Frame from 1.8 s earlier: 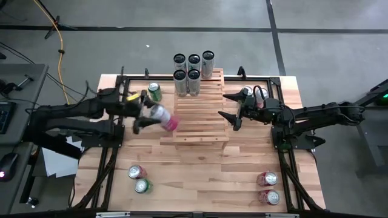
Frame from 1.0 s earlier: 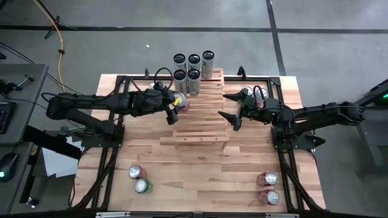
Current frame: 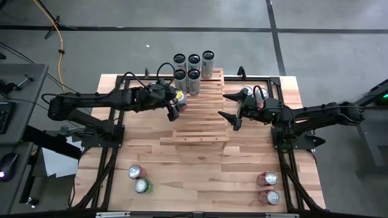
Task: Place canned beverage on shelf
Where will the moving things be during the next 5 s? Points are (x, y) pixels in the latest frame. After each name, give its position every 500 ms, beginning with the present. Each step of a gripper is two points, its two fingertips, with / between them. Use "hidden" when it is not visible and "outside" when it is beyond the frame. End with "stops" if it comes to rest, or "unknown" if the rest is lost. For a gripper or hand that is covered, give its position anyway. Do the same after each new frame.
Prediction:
robot's left gripper: (179, 90)/(185, 103) (181, 89)/(187, 102) (182, 89)/(188, 103) (184, 90)/(190, 104) (183, 86)/(190, 102) (170, 80)/(178, 96) (165, 99)/(168, 116) (172, 98)/(174, 116) (177, 93)/(180, 110) (181, 93)/(185, 109) (181, 94)/(185, 105)

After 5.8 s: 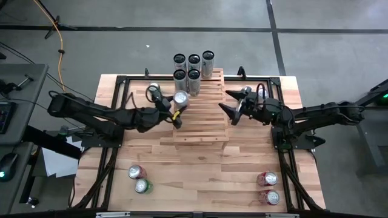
pink and silver can: (181, 102) (185, 102) (188, 106) (189, 107) (190, 106) (192, 105) (187, 108) (183, 111) (180, 108) stops
robot's left gripper: (178, 95)/(186, 104) (180, 95)/(188, 103) (185, 99)/(193, 109) (186, 100)/(193, 110) (185, 99)/(193, 111) (176, 99)/(184, 112) (163, 109)/(165, 124) (159, 110)/(160, 125) stops
robot's right gripper: (219, 104)/(225, 92) (197, 112)/(204, 97) (185, 112)/(193, 97) (186, 109)/(193, 97) (186, 109)/(192, 99) (190, 108)/(196, 97) (191, 122)/(189, 110) (191, 120)/(186, 109) (182, 112)/(180, 101) (181, 110)/(180, 97) (185, 107)/(185, 93)

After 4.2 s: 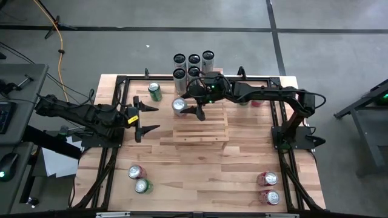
pink and silver can: (180, 108) (181, 106) (181, 106) (181, 105) (181, 105) (182, 105) (183, 105) (179, 100) (178, 96) (181, 96) (181, 95)
robot's left gripper: (159, 110)/(160, 125) (158, 108)/(160, 123) (159, 109)/(161, 124) (165, 97)/(170, 110) (173, 102)/(174, 115) (181, 100)/(182, 113) (182, 100)/(183, 112) (178, 97)/(180, 106) (174, 92)/(179, 100) (177, 92)/(183, 100) (177, 92)/(185, 102)
robot's right gripper: (181, 110)/(180, 99) (182, 109)/(181, 95) (190, 107)/(190, 93) (202, 112)/(204, 96) (206, 117)/(207, 101) stops

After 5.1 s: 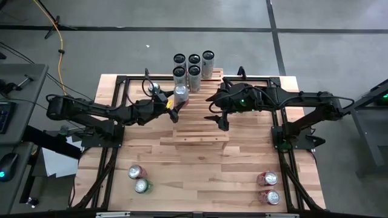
pink and silver can: hidden hidden hidden (259, 97) (259, 97) (259, 97) (259, 97) (259, 97) (263, 95) (238, 94) (214, 97)
robot's left gripper: (177, 91)/(185, 102) (173, 90)/(181, 101) (160, 94)/(165, 107) (150, 94)/(154, 108) stops
robot's right gripper: (204, 117)/(206, 101) (204, 117)/(206, 101) (209, 118)/(211, 103) (233, 106)/(243, 95) (254, 88)/(267, 88) (257, 86)/(269, 90) (257, 90)/(269, 93) (257, 92)/(269, 95) (259, 91)/(269, 92) (238, 87)/(249, 84) (205, 98)/(214, 91)

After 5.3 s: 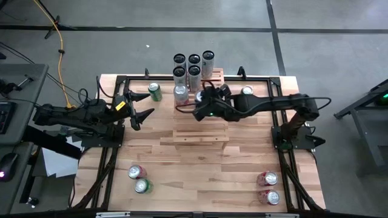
robot's right gripper: (197, 99)/(206, 92) (195, 96)/(204, 89) (191, 96)/(203, 86) (207, 112)/(213, 96) (204, 104)/(208, 90) (198, 103)/(201, 88) (197, 104)/(199, 90) (195, 99)/(202, 90) (195, 96)/(203, 89) (193, 98)/(202, 89) (192, 99)/(201, 88)

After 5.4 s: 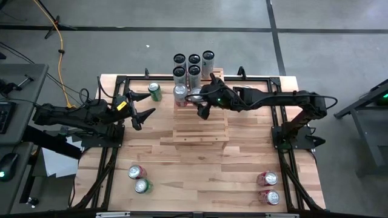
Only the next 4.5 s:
pink and silver can: (196, 97) (197, 95) (198, 94) (198, 95) (197, 97) (196, 105) (194, 117) (193, 129) stops
robot's right gripper: (194, 102)/(201, 89) (194, 98)/(200, 84) (195, 99)/(198, 85) (196, 100)/(197, 87) (194, 98)/(198, 88) (194, 100)/(199, 89) (194, 119)/(193, 107) (195, 134)/(191, 121) stops

